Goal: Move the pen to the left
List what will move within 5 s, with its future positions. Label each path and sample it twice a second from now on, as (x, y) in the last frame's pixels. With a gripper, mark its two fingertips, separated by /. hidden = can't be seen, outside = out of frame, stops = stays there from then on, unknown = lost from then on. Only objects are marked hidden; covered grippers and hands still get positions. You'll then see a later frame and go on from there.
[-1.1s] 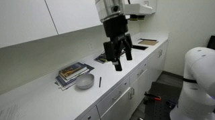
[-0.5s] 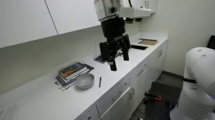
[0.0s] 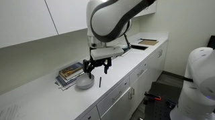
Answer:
black pen: (100, 82) (100, 82) (100, 82) (100, 82) (100, 82) (100, 82) (100, 82) (99, 81) (97, 78) (98, 77) (94, 88)
gripper: (105, 73)/(90, 77) (103, 71)/(92, 72) (106, 72)/(97, 71) (105, 79)/(96, 78) (106, 79)/(97, 79) (106, 81)/(98, 82) (104, 83)/(99, 83) (100, 82)/(99, 82) (97, 78)/(96, 79) (99, 78)/(98, 78) (94, 89)/(92, 88)

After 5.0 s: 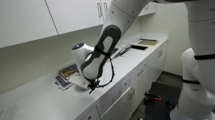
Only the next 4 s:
black pen: (94, 88) (85, 96) (82, 98) (79, 100) stops
gripper: (94, 89)/(92, 88) (83, 98)/(82, 97) (78, 103)/(78, 102) (77, 102)/(77, 101) (77, 101)/(77, 100) (77, 100)/(76, 99) (76, 100)/(72, 96) (73, 94)/(66, 87) (74, 91)/(66, 85)

